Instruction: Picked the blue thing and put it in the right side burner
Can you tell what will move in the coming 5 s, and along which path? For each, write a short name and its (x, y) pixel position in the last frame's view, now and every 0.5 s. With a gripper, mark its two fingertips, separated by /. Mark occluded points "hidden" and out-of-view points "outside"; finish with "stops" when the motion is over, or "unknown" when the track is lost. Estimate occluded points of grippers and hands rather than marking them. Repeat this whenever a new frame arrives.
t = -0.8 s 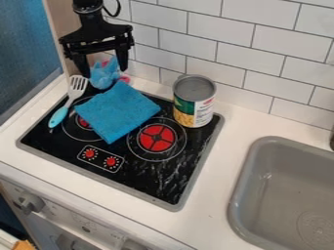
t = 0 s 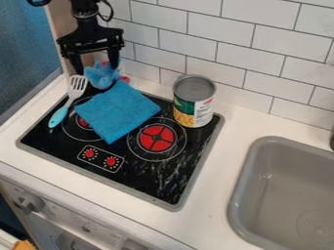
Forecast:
blue plush elephant: (104, 75) (105, 74) (103, 72) (102, 72) (102, 73) (103, 75) (109, 98) (120, 128) (126, 142) (131, 153) (134, 155)
black robot gripper: (81, 75)/(114, 69) (90, 77)/(122, 74) (89, 78)/(122, 78) (96, 77)/(115, 77) (97, 78)/(113, 77) (97, 79)/(113, 78) (103, 102)/(121, 101) (108, 133)/(133, 134) (106, 148)/(139, 151) (103, 153)/(144, 158) (101, 136)/(145, 137)

